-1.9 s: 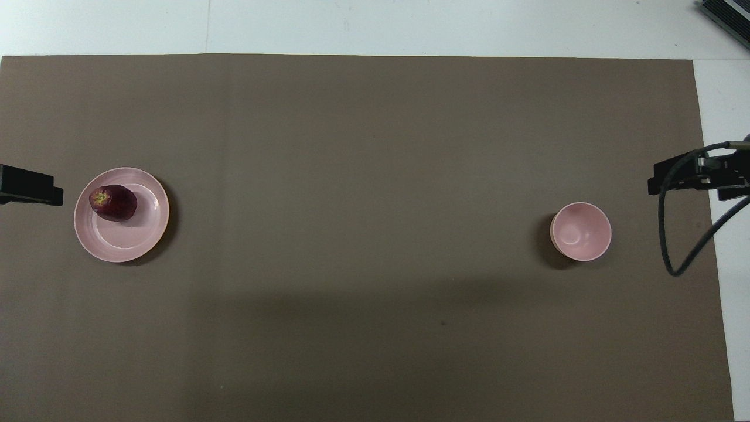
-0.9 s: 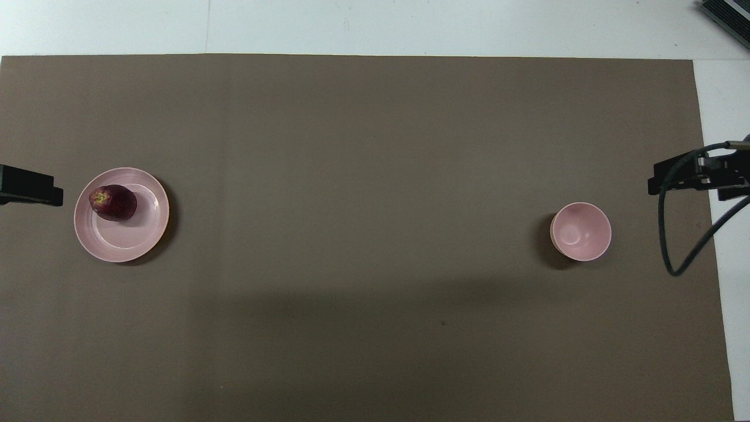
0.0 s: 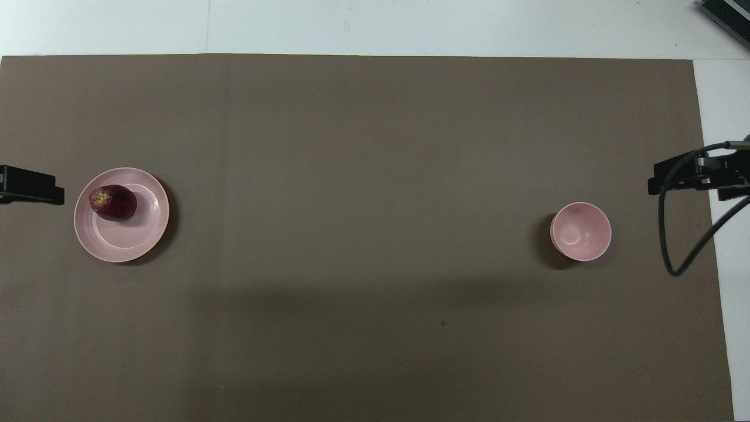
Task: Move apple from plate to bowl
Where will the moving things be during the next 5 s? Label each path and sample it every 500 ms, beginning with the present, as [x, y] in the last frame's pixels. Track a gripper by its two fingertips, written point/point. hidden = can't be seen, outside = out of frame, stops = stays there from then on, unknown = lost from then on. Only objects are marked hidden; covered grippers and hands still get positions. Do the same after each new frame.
dark red apple: [114, 203] [114, 203] [114, 203] [114, 203] [114, 203] [114, 203] [114, 203] [111, 194] [100, 183] [104, 167] [161, 169]
robot's left gripper: [57, 196]/outside [61, 176]/[1, 186] [73, 173]/[21, 185] [121, 193]/[77, 203] [125, 190]/[82, 201] [133, 197]/[92, 207] [130, 196]/[99, 202] [127, 188]/[96, 193] [116, 177]/[82, 182] [119, 155]/[89, 165] [178, 157]/[155, 170]
robot's right gripper: [719, 193]/[653, 187] [719, 193]/[653, 187] [719, 192]/[653, 186] [718, 192]/[653, 186] [718, 191]/[653, 185] [712, 194]/[647, 189] [687, 205]/[623, 200] [623, 235]/[565, 217] [556, 247]/[506, 223] [502, 252]/[459, 213] [461, 245]/[426, 193]

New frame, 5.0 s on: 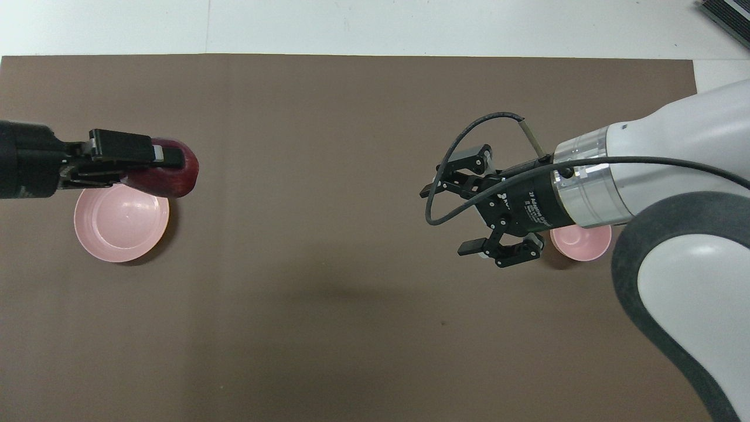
dark red apple: [161, 169] [224, 183] [298, 192] [305, 209] [321, 228] [327, 233] [325, 233] [338, 228] [406, 210] [479, 202] [544, 201]
robot's left gripper: [177, 157]/[154, 170] [245, 170]/[229, 186] [315, 178]/[298, 194] [322, 201]/[304, 213] [338, 219]/[318, 228] [345, 223]/[324, 231] [345, 223]/[323, 231] [345, 224]/[317, 234] [317, 217]/[292, 229] [242, 220]/[201, 227] [171, 215]/[114, 219]
robot's right gripper: [461, 245]/[427, 193] [403, 239]/[379, 179] [355, 254]/[335, 191] [354, 251]/[336, 188] [351, 248]/[335, 185] [334, 257]/[320, 205] [333, 257]/[319, 206] [336, 255]/[322, 205] [409, 238]/[391, 193] [496, 211]/[470, 171] [561, 209]/[523, 184]

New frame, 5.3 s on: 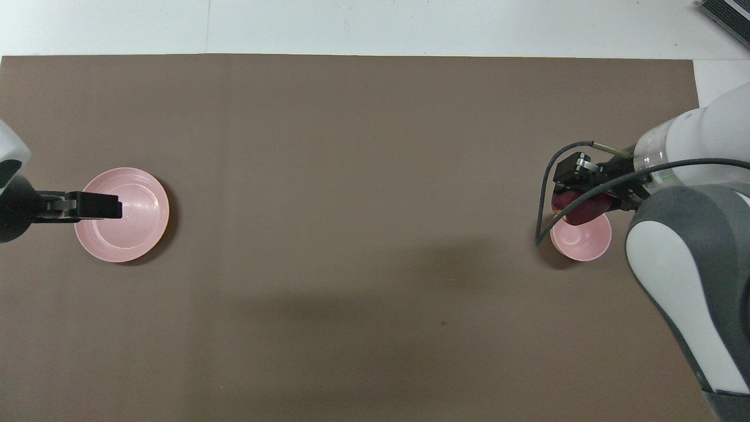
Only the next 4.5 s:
dark red apple: [581, 205] [594, 222] [586, 225] [584, 229] [581, 235] stops
robot's left gripper: [118, 210]/[51, 212] [69, 199]/outside [70, 209]/[1, 209] [100, 212]/[32, 213] [98, 211]/[31, 213] [99, 211]/[31, 213] [88, 207]/[19, 210] stops
robot's right gripper: [601, 204]/[558, 187] [614, 225]/[575, 210] [602, 227]/[568, 214] [604, 233]/[572, 220] [617, 225]/[575, 208] [642, 196]/[595, 186] [683, 184]/[628, 176] [736, 199]/[671, 190] [722, 200]/[655, 193] [735, 201]/[668, 192]

